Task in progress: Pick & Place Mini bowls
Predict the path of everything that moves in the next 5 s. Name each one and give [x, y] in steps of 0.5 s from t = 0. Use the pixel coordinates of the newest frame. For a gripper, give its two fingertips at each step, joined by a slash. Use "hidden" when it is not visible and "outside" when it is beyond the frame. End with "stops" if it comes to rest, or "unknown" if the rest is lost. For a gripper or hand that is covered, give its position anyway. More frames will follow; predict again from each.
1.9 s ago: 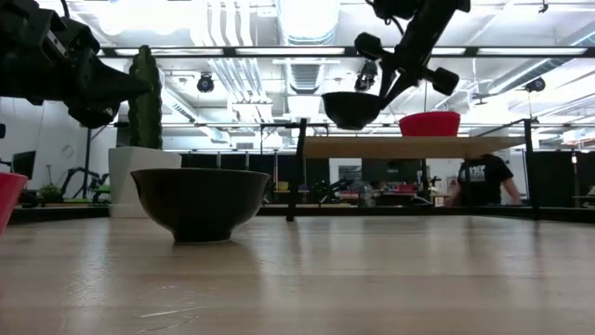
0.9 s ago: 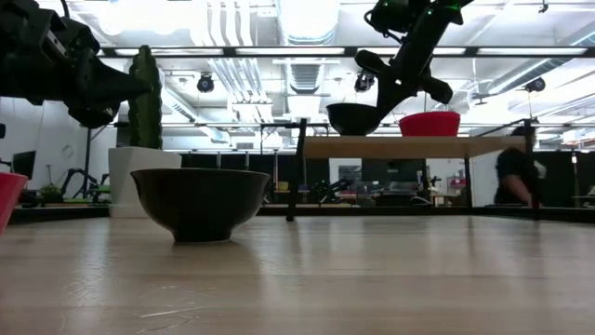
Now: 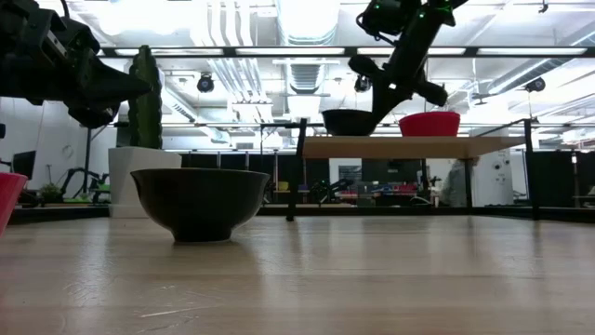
robot's left gripper: [142, 91]/[142, 91] [142, 91]/[142, 91] [142, 91]/[142, 91] [142, 91]/[142, 91] [142, 91]/[142, 91] [142, 91]/[142, 91] [142, 91]/[142, 91] [142, 91]/[142, 91] [142, 90]/[142, 90] [135, 67]/[135, 67] outside
robot's right gripper: [373, 123]/[374, 123] [369, 123]/[369, 123] [368, 122]/[369, 122] [368, 122]/[368, 122] [362, 117]/[372, 122] [349, 90]/[360, 96] [323, 57]/[334, 67] [294, 23]/[305, 39] [238, 7]/[251, 29] outside outside

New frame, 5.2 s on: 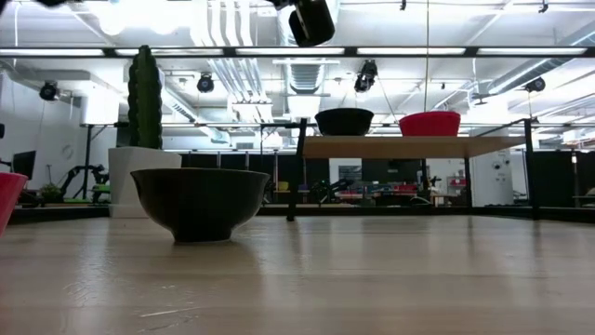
red bowl: [6, 202] [6, 202] [6, 202] [6, 202] [6, 202] [6, 202] [6, 203] [6, 205] [15, 155] [58, 88] [125, 54]
robot's left gripper: outside outside [25, 68]/[25, 68] outside outside [26, 112]/[18, 94] outside outside outside [71, 93]/[71, 93] [120, 60]/[120, 60]

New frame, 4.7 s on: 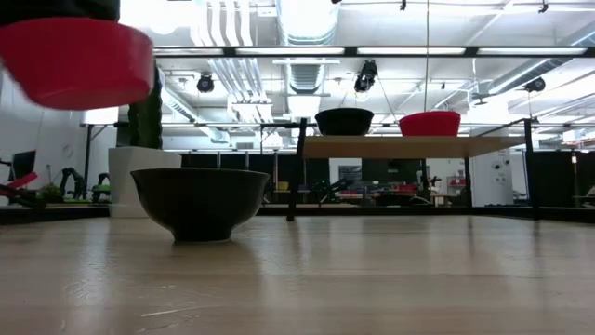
red bowl: [79, 61] [156, 50] [205, 36] [214, 20] [214, 16] [213, 14] [255, 20] [308, 28] [364, 30] [397, 43] [412, 67]
robot's left gripper: [82, 85]/[82, 85] [154, 56]/[154, 56] [190, 26]/[190, 26] [193, 13]/[193, 13] [194, 10]/[194, 10] [194, 11]/[194, 11] outside outside stops
robot's right gripper: outside outside outside outside outside outside [252, 11]/[252, 11] [310, 37]/[310, 37] [394, 21]/[395, 21] [417, 46]/[417, 46] [442, 68]/[442, 68]

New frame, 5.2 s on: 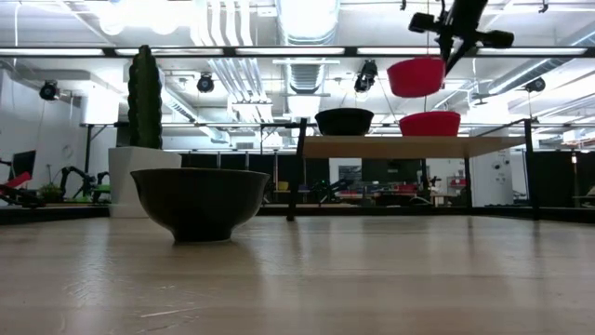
red bowl: [416, 76] [427, 101] [429, 119] [429, 125] stops
black bowl: [200, 203] [200, 203] [200, 203] [200, 203] [200, 203] [200, 203] [200, 203] [200, 203] [192, 195] [183, 160] [190, 101]
robot's left gripper: outside outside outside outside [179, 38]/[185, 25] [164, 111]/[171, 97] [154, 148]/[163, 133] [166, 162]/[176, 146] [159, 194]/[167, 184] [178, 158]/[179, 157] [175, 82]/[175, 81]
robot's right gripper: [441, 77]/[441, 77] [453, 101]/[453, 101] [455, 115]/[456, 115] [441, 100]/[455, 104] [413, 55]/[424, 61] outside outside outside outside outside outside/[297, 5]

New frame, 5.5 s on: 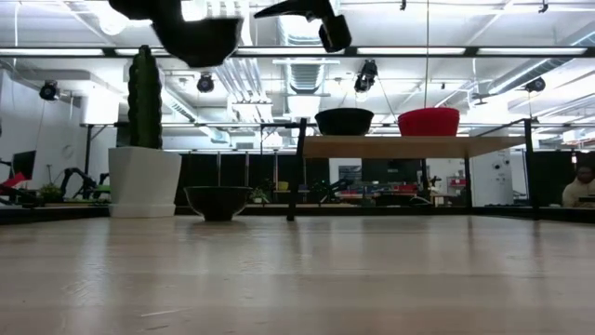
black bowl: [198, 41] [208, 45] [223, 38] [229, 33] [227, 23] [265, 28] [310, 63] [337, 100] [342, 111] stops
robot's left gripper: [184, 41]/[184, 40] [188, 43]/[188, 43] [205, 35]/[205, 35] [212, 29]/[213, 29] [224, 2]/outside outside outside outside outside outside outside
robot's right gripper: outside/[254, 13] [258, 15]/[266, 28] [259, 19]/[267, 32] [263, 31]/[264, 33] [263, 35]/[263, 35] [286, 37]/[286, 37] [347, 68]/[347, 68] [366, 103]/[366, 103] [366, 110]/[366, 110] [363, 109]/[368, 112] [362, 100]/[372, 107]

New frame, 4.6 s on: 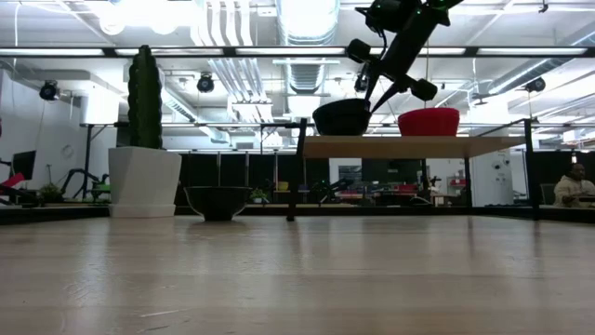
black bowl: [218, 203] [218, 203] [218, 203] [218, 203] [218, 203] [218, 203] [218, 203] [218, 203] [224, 192] [237, 164] [252, 110]
robot's left gripper: outside outside [198, 17]/[201, 12] [187, 68]/[191, 65] [191, 117]/[196, 114] [186, 151]/[192, 149] [180, 165]/[197, 159] [184, 187]/[204, 180] [195, 193]/[199, 191] [211, 162]/[211, 162] [229, 97]/[229, 97]
robot's right gripper: [363, 108]/[370, 111] [362, 97]/[372, 103] [347, 65]/[357, 74] outside/[336, 2] outside outside outside outside outside outside outside

